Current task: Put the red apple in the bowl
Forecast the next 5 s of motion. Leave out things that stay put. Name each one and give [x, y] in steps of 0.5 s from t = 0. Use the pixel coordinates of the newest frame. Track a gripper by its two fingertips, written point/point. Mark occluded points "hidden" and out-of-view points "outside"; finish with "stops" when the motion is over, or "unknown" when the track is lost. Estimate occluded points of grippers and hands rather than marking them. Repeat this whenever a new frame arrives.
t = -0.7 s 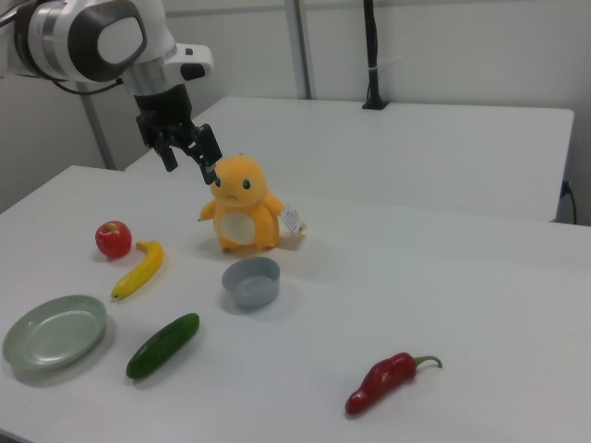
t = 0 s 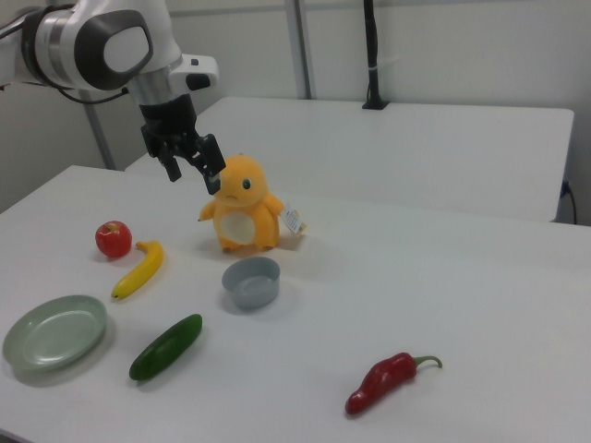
red apple: [114, 239] [114, 239] [114, 239] [114, 239] [114, 239] [113, 239] [113, 239] [112, 239] [113, 236] [113, 192] [136, 185]
gripper: [215, 191]/[179, 180] [209, 209]/[174, 198] [169, 201]/[132, 195] [134, 198]/[97, 193] [126, 213]/[91, 209] [123, 228]/[88, 226] [129, 224]/[94, 224] [126, 233]/[98, 235] [126, 231]/[101, 232] [117, 179]/[90, 180] [153, 167]/[127, 168]

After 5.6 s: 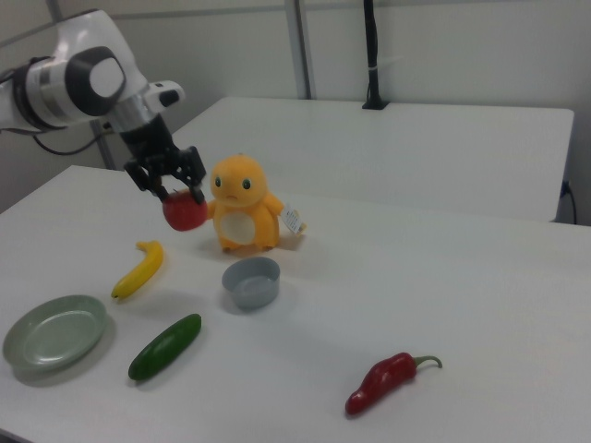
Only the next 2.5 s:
red apple: [185, 209] [215, 236] [242, 260] [243, 266] [243, 271] [244, 277]
gripper: [201, 201]/[172, 205] [247, 231]/[219, 234] [257, 253]/[228, 255] [260, 250]/[223, 254] [240, 215]/[203, 215] [209, 199]/[174, 190]

